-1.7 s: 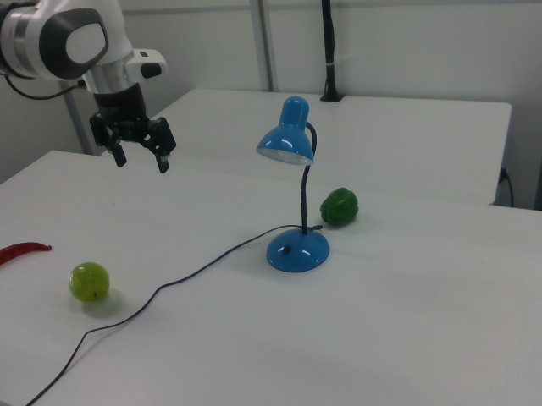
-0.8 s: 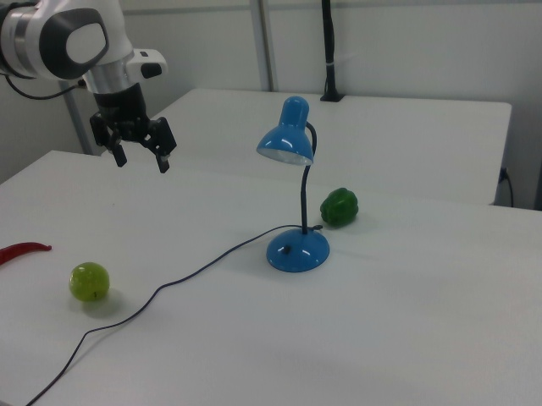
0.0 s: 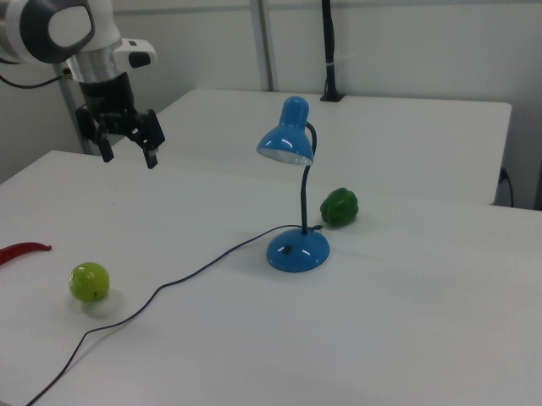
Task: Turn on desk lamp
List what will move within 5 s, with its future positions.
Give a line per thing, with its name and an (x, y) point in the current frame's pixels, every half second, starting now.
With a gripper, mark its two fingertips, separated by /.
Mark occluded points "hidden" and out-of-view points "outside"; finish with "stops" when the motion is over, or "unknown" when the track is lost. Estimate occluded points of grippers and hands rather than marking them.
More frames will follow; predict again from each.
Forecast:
gripper: (153, 166)/(113, 160) (140, 169)/(121, 167) (131, 176)/(131, 176) (138, 199)/(138, 199) (188, 232)/(188, 232) (206, 243)/(206, 243) (230, 252)/(229, 252) (255, 251)/(255, 251) (276, 242)/(276, 242) (283, 242)/(282, 242) (290, 244)/(289, 243)

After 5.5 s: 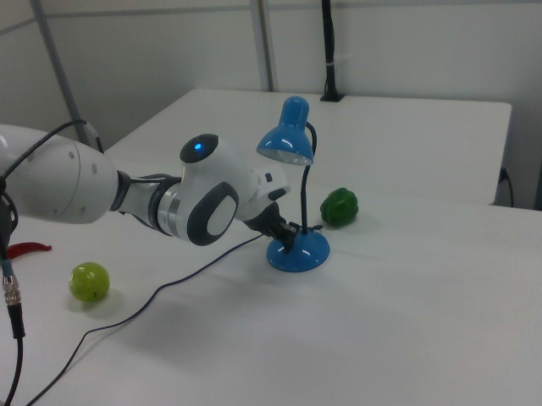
gripper: (291, 244)/(291, 243) (291, 245)/(291, 244) (291, 245)/(291, 245) (291, 245)/(291, 245) (291, 245)/(291, 245) (291, 245)/(291, 245) (283, 253)/(283, 253) (247, 265)/(243, 264) (217, 234)/(187, 221) (164, 169)/(136, 149) (122, 159)/(99, 140)

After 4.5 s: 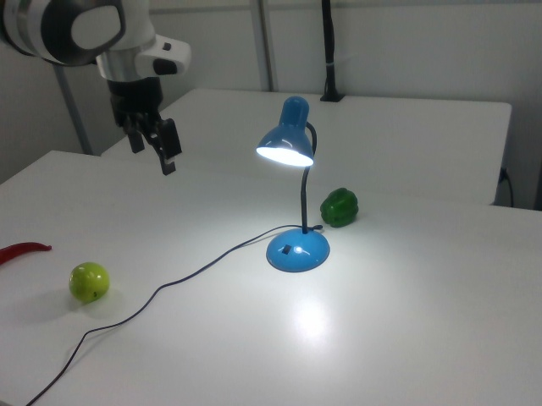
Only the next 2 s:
gripper: (170, 171)/(141, 152) (123, 159)/(100, 139) (142, 157)/(104, 151) (149, 158)/(107, 155) (144, 157)/(103, 155)

